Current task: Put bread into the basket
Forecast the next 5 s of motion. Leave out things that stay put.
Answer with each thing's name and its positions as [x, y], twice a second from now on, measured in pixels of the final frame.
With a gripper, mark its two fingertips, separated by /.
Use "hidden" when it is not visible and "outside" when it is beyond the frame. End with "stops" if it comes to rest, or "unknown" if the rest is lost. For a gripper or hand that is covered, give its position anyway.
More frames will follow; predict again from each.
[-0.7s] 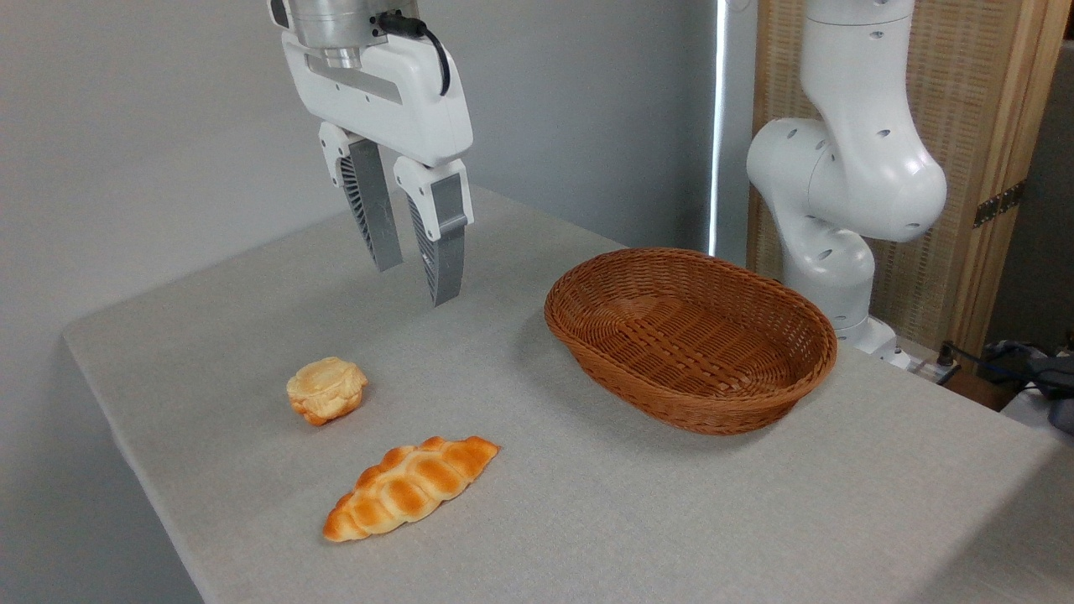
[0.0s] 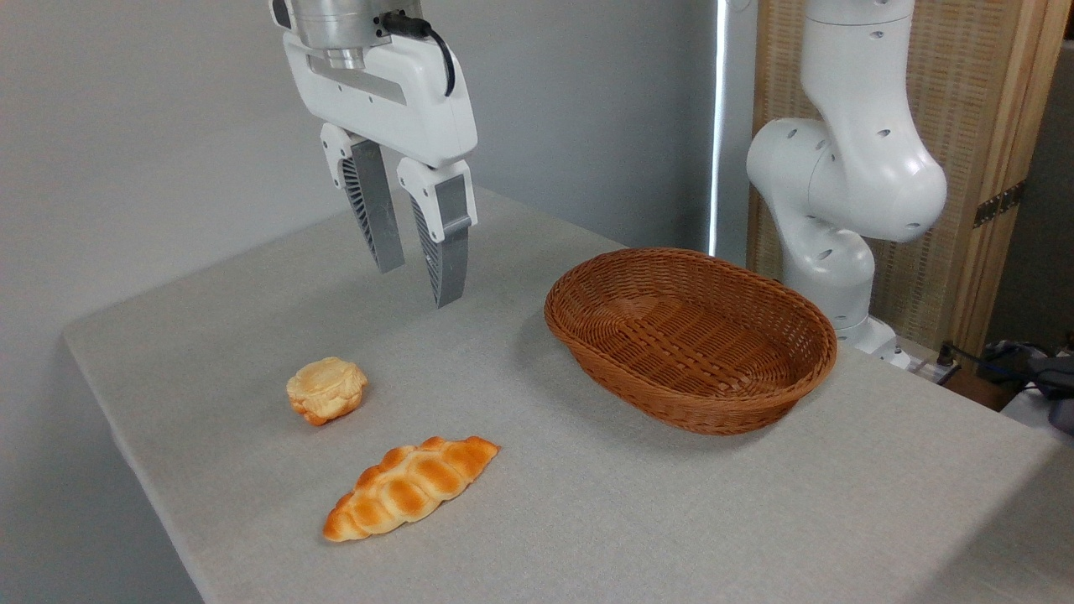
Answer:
white gripper with gray fingers: [391, 270]/[450, 304] [367, 294]/[415, 331] [343, 318]/[379, 358] [319, 342]/[344, 386] [321, 353]/[343, 394] [323, 365]/[341, 403] [325, 372]/[337, 404] [326, 376]/[336, 401] [327, 372]/[337, 396] [330, 365]/[340, 388] [333, 358]/[343, 381]

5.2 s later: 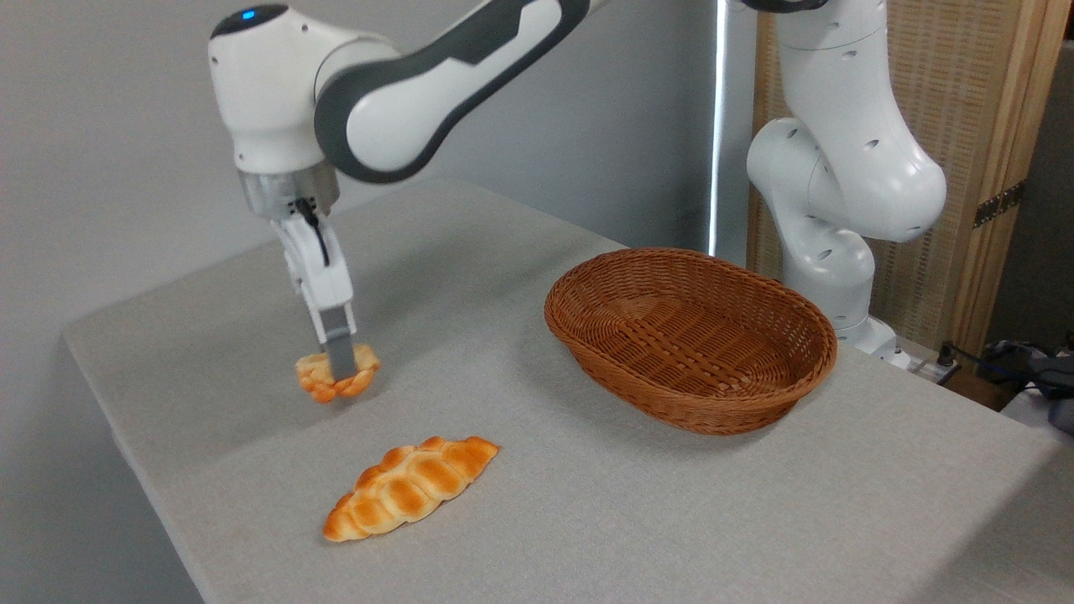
round bread roll: [337, 371] [447, 337] [556, 302] [603, 289] [617, 290] [631, 298] [649, 327] stops
white gripper with gray fingers: [334, 356]/[344, 377] [439, 321]/[456, 340] [544, 286]/[569, 303] [591, 275]/[616, 292] [607, 278]/[631, 294] [614, 277]/[638, 295] [578, 256]/[616, 289] [485, 229]/[533, 265] [435, 239]/[487, 275] [402, 248]/[458, 283] [396, 257]/[453, 290]

